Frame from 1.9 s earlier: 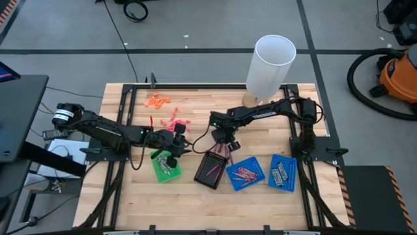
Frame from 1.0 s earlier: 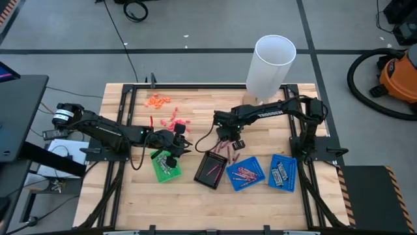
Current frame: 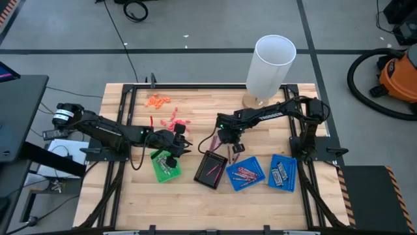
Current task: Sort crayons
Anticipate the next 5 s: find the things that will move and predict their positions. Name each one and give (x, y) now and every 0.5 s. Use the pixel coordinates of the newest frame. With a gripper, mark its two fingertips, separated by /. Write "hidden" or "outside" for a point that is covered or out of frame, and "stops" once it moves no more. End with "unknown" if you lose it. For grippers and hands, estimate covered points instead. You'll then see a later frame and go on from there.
pink crayon: (218, 146) (218, 146) (216, 155) (213, 165) hidden hidden (213, 168) stops
robot's right gripper: (229, 142)/(229, 142) (230, 140)/(230, 139) (224, 145)/(224, 144) (213, 162)/(212, 162) (214, 171)/(213, 170) (218, 161)/(217, 158) (229, 150)/(227, 147) (230, 151)/(227, 148) (231, 151)/(227, 149) (230, 149)/(229, 149) (230, 146)/(229, 145)

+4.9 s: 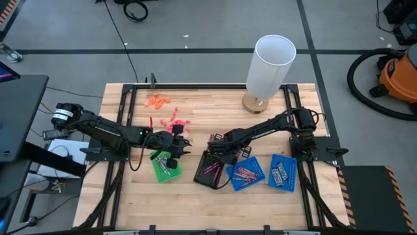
robot's left gripper: (192, 146)/(191, 152) (192, 146)/(191, 152) (192, 145)/(191, 151) (192, 145)/(191, 151) (193, 146)/(192, 152) (193, 146)/(192, 152) (196, 141)/(196, 147) (199, 137)/(200, 143) (205, 134)/(206, 139) (209, 134)/(211, 138) (209, 136)/(211, 141)
robot's right gripper: (230, 147)/(229, 147) (232, 139)/(231, 139) (222, 136)/(221, 136) (211, 168)/(210, 168) (213, 169)/(212, 168) (214, 168)/(211, 166) (218, 153)/(217, 150) (224, 144)/(223, 141) stops

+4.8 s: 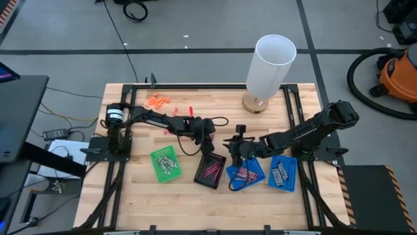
magenta crayon: hidden hidden hidden (208, 137) hidden hidden hidden hidden (194, 133) stops
robot's left gripper: (209, 136)/(211, 140) (209, 136)/(211, 140) (210, 136)/(212, 141) (206, 137)/(208, 142) (208, 140)/(208, 141) (208, 139)/(208, 139) (215, 136)/(215, 136) (218, 138)/(218, 138) (214, 156)/(214, 157) (210, 164)/(210, 164) (212, 164)/(213, 164)
robot's right gripper: (223, 144)/(223, 141) (223, 144)/(223, 141) (223, 144)/(223, 141) (223, 144)/(223, 141) (223, 144)/(223, 141) (224, 143)/(225, 140) (233, 136)/(233, 133) (231, 137)/(232, 133) (234, 130)/(235, 127) (230, 141)/(231, 138) (231, 148)/(231, 144)

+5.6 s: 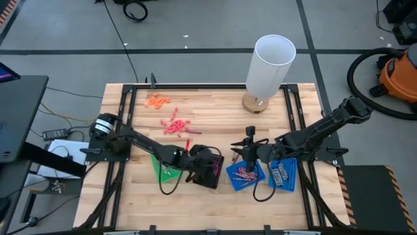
robot's left gripper: (214, 163)/(217, 167) (216, 142)/(218, 147) (201, 133)/(202, 138) (195, 129)/(195, 133) (194, 130)/(194, 135) (194, 134)/(194, 134) (197, 132)/(197, 132) (202, 134)/(202, 134) (206, 150)/(206, 150) (208, 157)/(208, 157) (210, 164)/(211, 165)

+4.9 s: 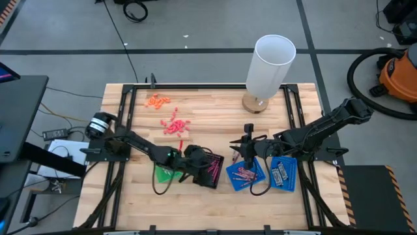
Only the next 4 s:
robot's left gripper: (211, 163)/(211, 164) (209, 166)/(211, 170) (211, 154)/(212, 159) (213, 139)/(213, 144) (221, 143)/(221, 147) (223, 152)/(222, 156) (222, 153)/(221, 157) (220, 155)/(218, 159) (219, 155)/(219, 157)

